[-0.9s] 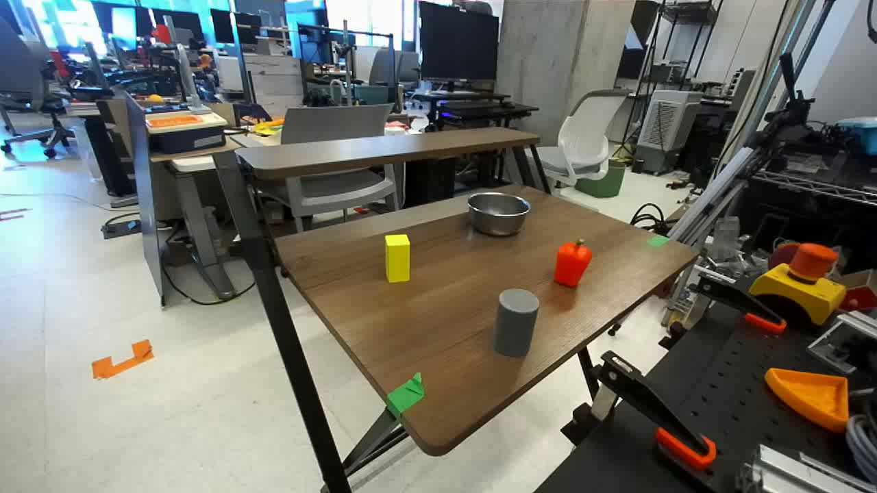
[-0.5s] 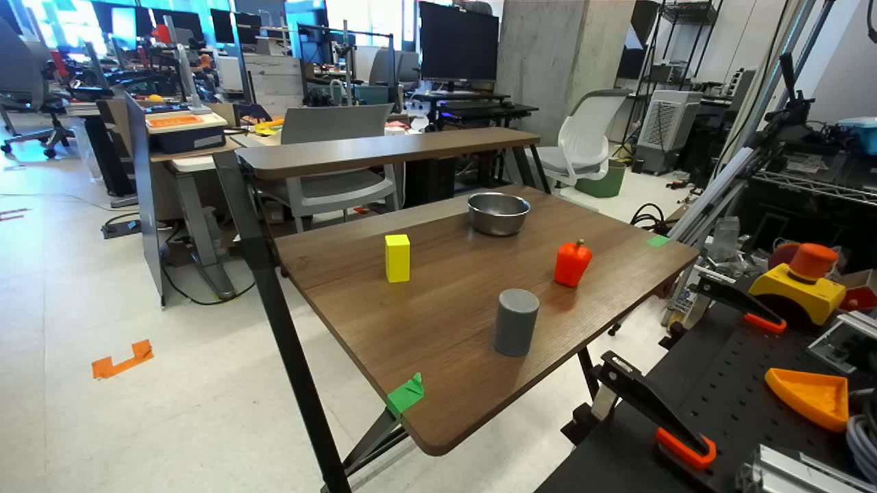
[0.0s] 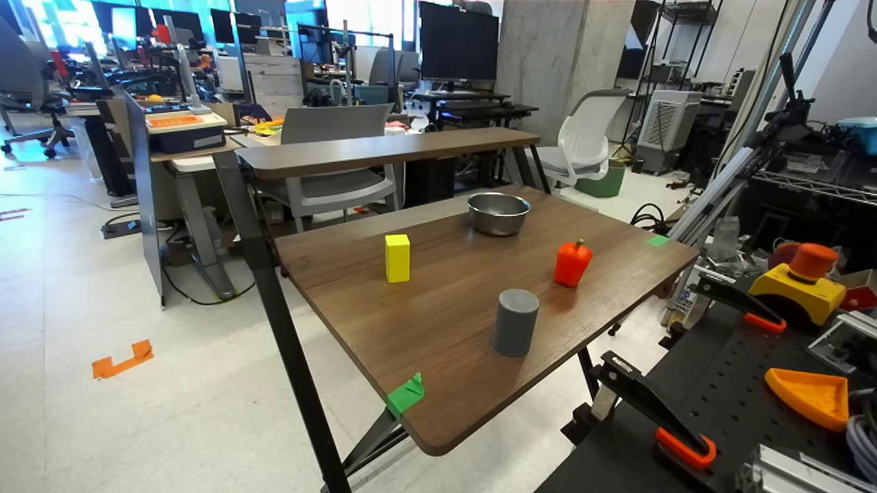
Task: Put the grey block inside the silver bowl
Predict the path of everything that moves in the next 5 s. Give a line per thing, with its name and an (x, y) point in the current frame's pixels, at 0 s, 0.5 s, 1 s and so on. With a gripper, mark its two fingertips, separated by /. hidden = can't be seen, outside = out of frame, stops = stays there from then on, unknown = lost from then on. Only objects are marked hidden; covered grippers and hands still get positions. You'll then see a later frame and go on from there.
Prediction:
grey cylindrical block: (515, 323) (515, 323) (515, 323) (515, 323) (515, 322) (513, 316) (502, 247) (495, 176) (506, 167) (508, 168) (495, 189)
black robot gripper: outside (562, 225)/(632, 199) (529, 251)/(599, 225) (493, 290)/(562, 259) (489, 320)/(551, 285) (494, 323)/(536, 295) (484, 254)/(519, 238) (478, 179)/(513, 174) (490, 169)/(522, 168) (493, 169)/(523, 170) (482, 188)/(509, 189)

